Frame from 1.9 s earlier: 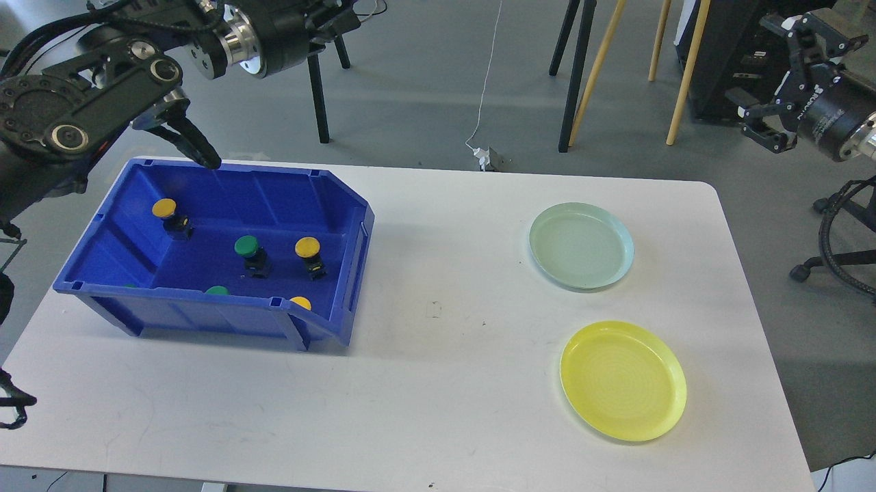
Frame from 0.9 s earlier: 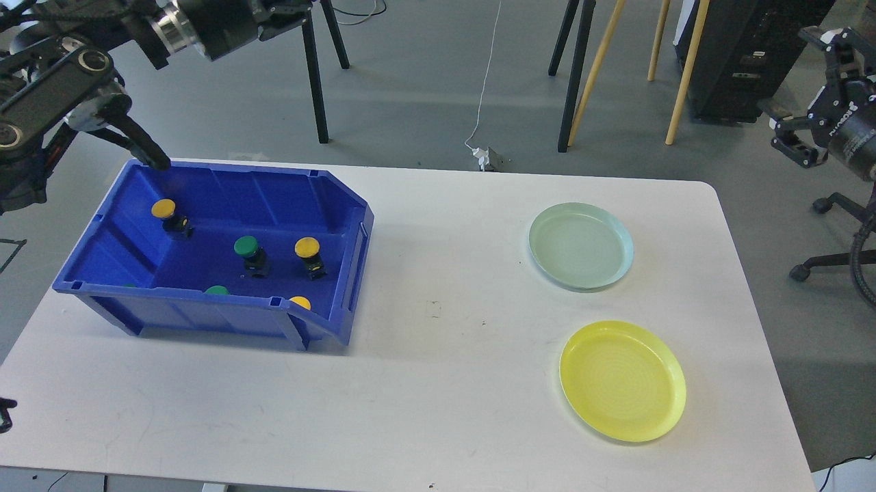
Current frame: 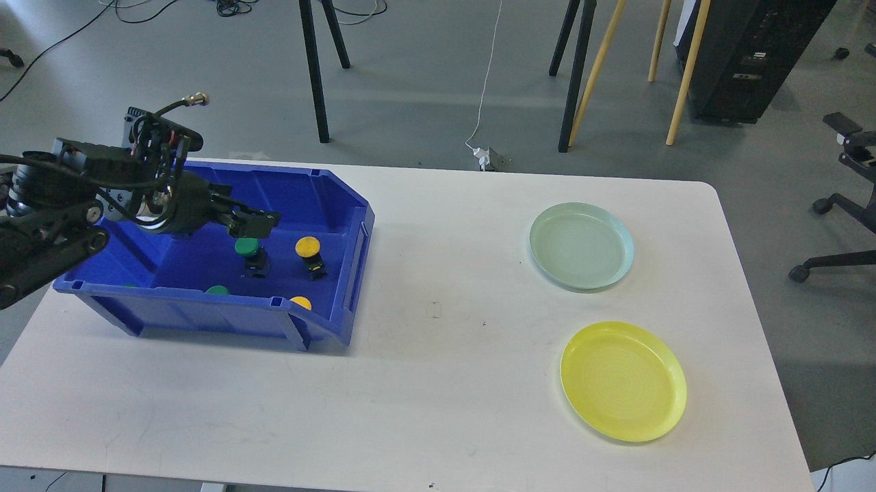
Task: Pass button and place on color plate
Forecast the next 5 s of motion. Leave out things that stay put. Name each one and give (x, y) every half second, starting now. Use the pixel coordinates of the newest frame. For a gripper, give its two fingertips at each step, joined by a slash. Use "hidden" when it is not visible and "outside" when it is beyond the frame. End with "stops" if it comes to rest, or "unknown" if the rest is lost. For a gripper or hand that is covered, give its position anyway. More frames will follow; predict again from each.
green push button: (250, 256) (250, 256) (250, 255) (250, 255) (248, 248) (230, 212) hidden hidden hidden hidden hidden
robot's left gripper: (269, 220)/(223, 197) (263, 247)/(218, 230) (274, 251)/(234, 237) (259, 257)/(226, 244) (249, 250)/(231, 244) (202, 229)/(182, 222) (235, 15)/(218, 20) outside outside outside outside
robot's right gripper: (871, 48)/(831, 113) (835, 58)/(801, 122) (808, 66)/(778, 128) (806, 65)/(776, 128) (805, 65)/(776, 128) (771, 64)/(745, 125) (722, 8)/(693, 73) outside/(591, 17) outside/(550, 2) outside outside

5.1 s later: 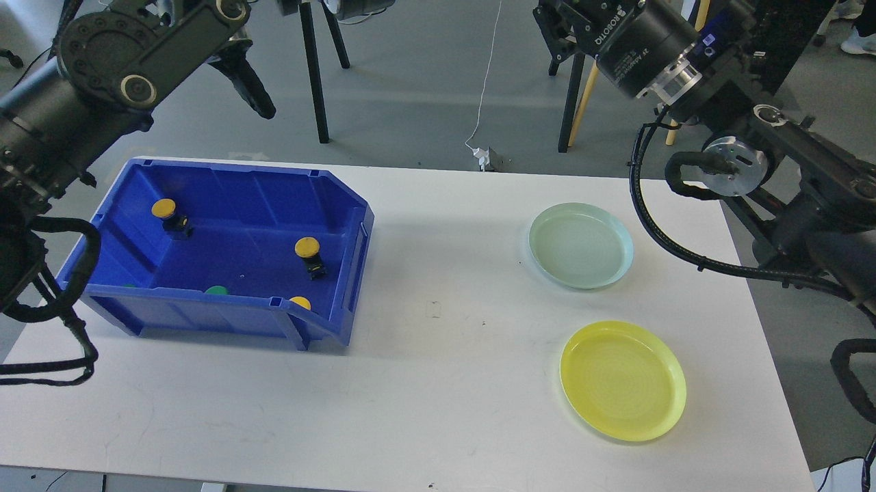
green push button: hidden hidden hidden (606, 202) (583, 221) (560, 239) stops
yellow push button: (311, 257) (311, 257) (311, 257) (311, 257) (311, 257) (311, 257) (311, 257) (312, 257) (310, 256) (268, 246) (242, 227)
robot's left gripper: outside outside outside outside outside (273, 164)/(226, 145) (302, 280)/(262, 254) (317, 258)/(278, 236) (314, 255)/(293, 244) (294, 242)/(280, 234) (233, 117)/(218, 114)
robot's right gripper: outside outside (599, 3)/(595, 13) (617, 210)/(618, 221) (609, 204)/(612, 243) (676, 147)/(676, 189) (721, 122)/(719, 167) (715, 124)/(714, 169) (714, 123)/(714, 167) (716, 121)/(715, 165) (699, 85)/(695, 132)

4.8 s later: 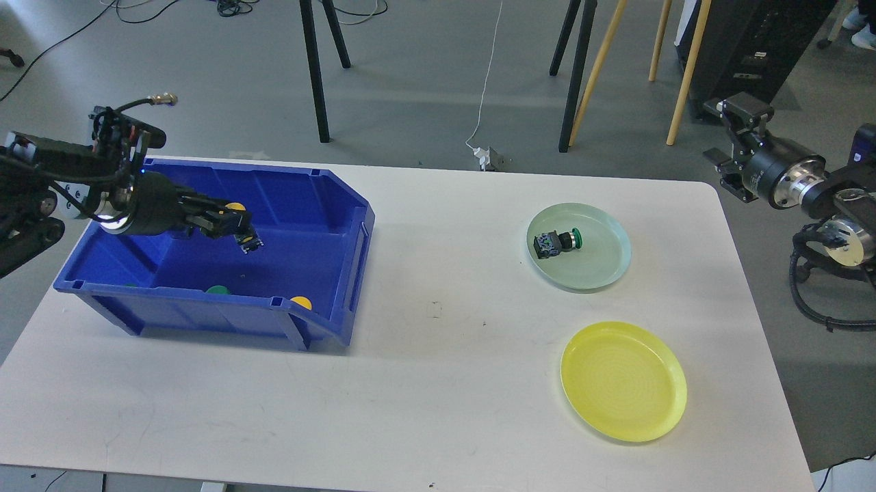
robot's left gripper: (237, 217)/(222, 210) outside outside outside outside outside outside outside outside stops
robot's right gripper: (709, 106)/(707, 151) outside/(641, 55) outside/(493, 19) outside/(454, 22) outside/(452, 4) outside outside/(550, 4) outside outside outside outside

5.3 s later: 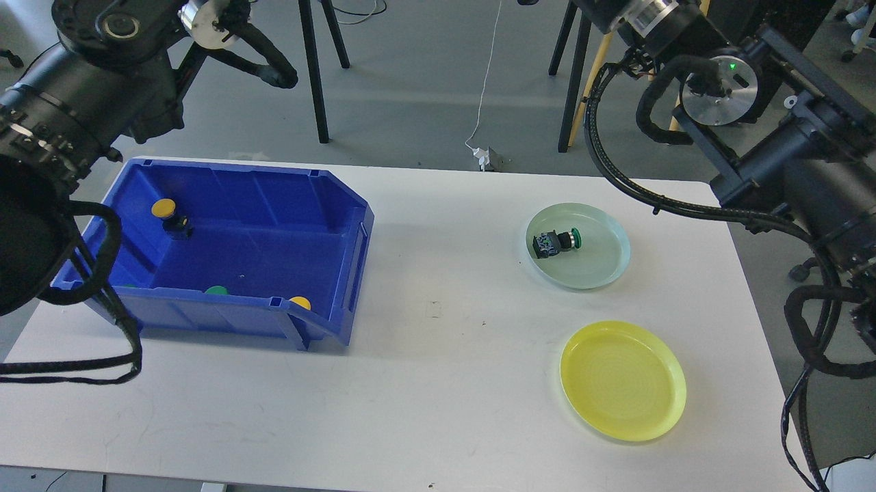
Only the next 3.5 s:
yellow push button: hidden hidden hidden (626, 236) (631, 284) (640, 363) (637, 365) (633, 368)
robot's right gripper: outside outside outside (624, 50)/(617, 65) (647, 313)/(646, 326) (650, 344)/(651, 386) (672, 303)/(671, 360) (734, 62)/(699, 125)

